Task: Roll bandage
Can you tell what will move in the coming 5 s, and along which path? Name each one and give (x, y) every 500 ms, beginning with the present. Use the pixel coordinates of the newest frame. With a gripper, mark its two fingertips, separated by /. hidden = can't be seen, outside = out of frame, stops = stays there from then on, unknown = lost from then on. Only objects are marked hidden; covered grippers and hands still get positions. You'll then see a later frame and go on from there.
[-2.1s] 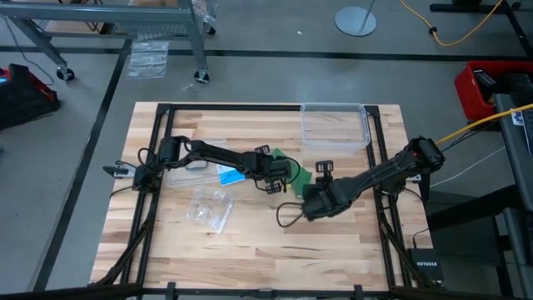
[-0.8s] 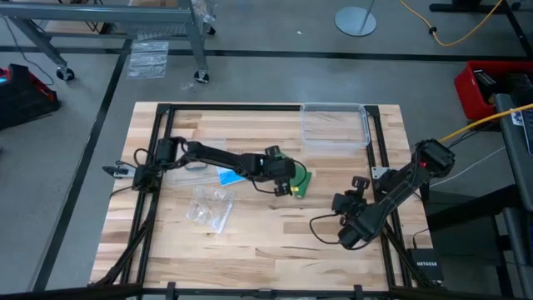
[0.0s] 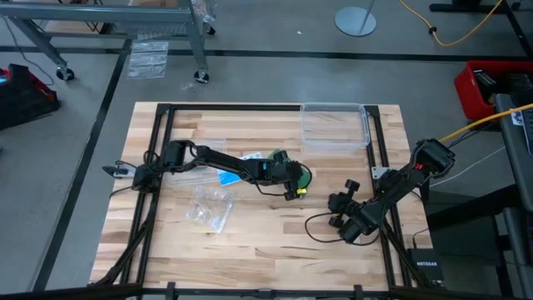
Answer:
green bandage: (290, 172) (289, 172) (289, 174) (290, 179) (293, 186) (294, 192) (294, 191) (293, 191) (291, 191) (289, 192) (283, 193)
robot's left gripper: (298, 170)/(301, 177) (296, 171)/(299, 178) (299, 177)/(301, 183) (300, 182)/(303, 189) (303, 196)/(305, 203) (308, 195)/(310, 202) (306, 183)/(309, 190) (290, 181)/(292, 188) (284, 182)/(286, 189) (279, 185)/(282, 191) (271, 186)/(274, 192)
robot's right gripper: (330, 196)/(330, 196) (327, 197)/(327, 197) (326, 198)/(326, 198) (326, 200)/(326, 200) (326, 200)/(326, 200) (326, 200)/(326, 200) (321, 194)/(321, 194) (317, 197)/(317, 197) (314, 198)/(314, 198) stops

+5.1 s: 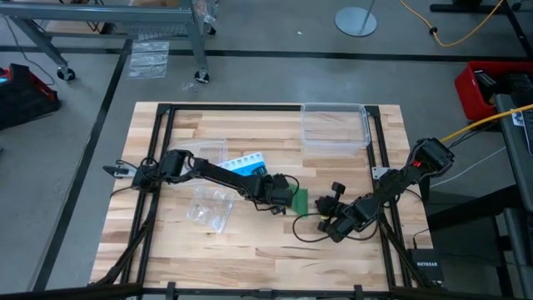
green bandage: (282, 193) (277, 195) (276, 196) (275, 196) (275, 196) (275, 196) (275, 196) (275, 196) (274, 196) stops
robot's left gripper: (269, 186)/(272, 192) (273, 188)/(276, 194) (272, 187)/(276, 194) (265, 185)/(269, 192) (243, 182)/(247, 188) (240, 180)/(245, 186) (200, 148)/(206, 155) (219, 173)/(222, 177) (241, 183)/(244, 188) (251, 185)/(255, 191) (245, 189)/(249, 194)
robot's right gripper: (315, 201)/(315, 201) (315, 202)/(315, 202) (314, 201)/(314, 201) (314, 201)/(314, 201) (310, 201)/(310, 201) (310, 201)/(310, 201) (310, 201)/(310, 201) (309, 203)/(309, 203) (304, 202)/(304, 202) (301, 205)/(301, 205) (296, 205)/(296, 205)

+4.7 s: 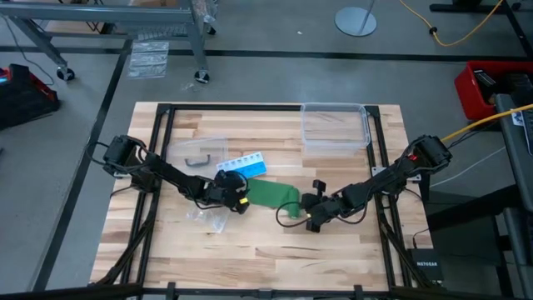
green bandage: (272, 195) (269, 194) (266, 194) (266, 194) (266, 194) (266, 194) (266, 197) (264, 202) (262, 206) stops
clear plastic bag: (210, 209) (210, 209) (210, 209) (209, 212) (209, 212) (209, 212) (209, 212) (208, 214) (203, 221) stops
robot's left gripper: (246, 186)/(250, 191) (244, 191)/(248, 195) (241, 199)/(244, 205) (243, 198)/(247, 203) (249, 189)/(253, 195) (249, 185)/(253, 190) (247, 200)/(251, 205) (242, 209)/(246, 214) (239, 218)/(243, 223) stops
robot's right gripper: (299, 206)/(299, 206) (293, 202)/(293, 202) (290, 203)/(290, 203) (291, 201)/(291, 201) (294, 201)/(294, 201) (293, 201)/(293, 201) (293, 202)/(293, 202) (293, 202)/(293, 202) (293, 202)/(293, 202) (289, 201)/(289, 201) (278, 210)/(278, 210)

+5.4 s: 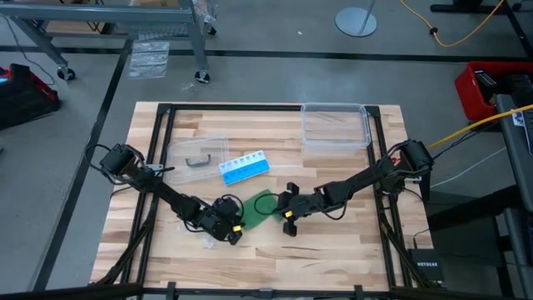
green bandage: (260, 208) (261, 208) (261, 208) (258, 210) (256, 211) (254, 212) (251, 212) (249, 210) (248, 207) stops
robot's left gripper: (238, 221)/(241, 227) (238, 222)/(241, 228) (238, 222)/(241, 228) (238, 222)/(241, 228) (239, 223)/(242, 229) (232, 223)/(236, 229) (228, 219)/(233, 223) (234, 210)/(238, 214) (231, 199)/(236, 203) (225, 207)/(230, 212) (217, 209)/(221, 214)
robot's right gripper: (272, 212)/(272, 212) (282, 200)/(282, 200) (286, 199)/(286, 199) (280, 208)/(280, 208) (273, 218)/(273, 218) (272, 218)/(272, 218) (274, 219)/(274, 219) (273, 216)/(273, 216) (289, 195)/(289, 195) (296, 194)/(296, 194) (286, 201)/(286, 200)

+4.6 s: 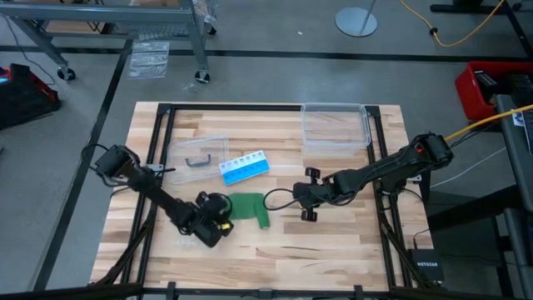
robot's right gripper: (296, 195)/(296, 195) (283, 203)/(283, 203) (275, 211)/(275, 211) (268, 213)/(268, 213) (256, 219)/(256, 218) (251, 215)/(251, 215) (254, 210)/(254, 210) (256, 215)/(256, 206) (257, 221)/(259, 210) (256, 219)/(263, 211) (252, 224)/(259, 217)

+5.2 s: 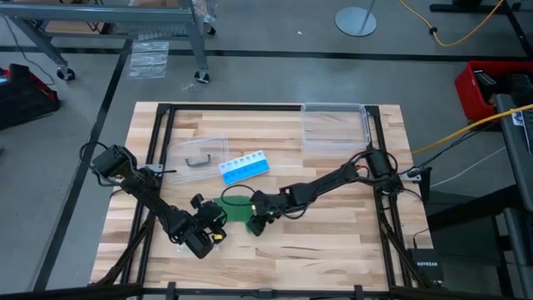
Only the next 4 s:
green bandage: (236, 210) (233, 212) (235, 206) (242, 202) (257, 201) (275, 209) (288, 218) (290, 217) (286, 215)
robot's left gripper: (224, 209)/(228, 214) (224, 210)/(227, 216) (224, 209)/(228, 215) (229, 195)/(234, 201) (245, 190)/(249, 196) (259, 185)/(262, 191) (272, 192)/(273, 199) (277, 198)/(277, 206) (279, 202)/(278, 210)
robot's right gripper: (248, 228)/(255, 221) (249, 228)/(251, 225) (257, 213)/(258, 210) (267, 213)/(268, 211) (285, 202)/(286, 199) (309, 201)/(309, 198) (322, 215)/(322, 212) (319, 216)/(319, 213) (309, 222)/(310, 218)

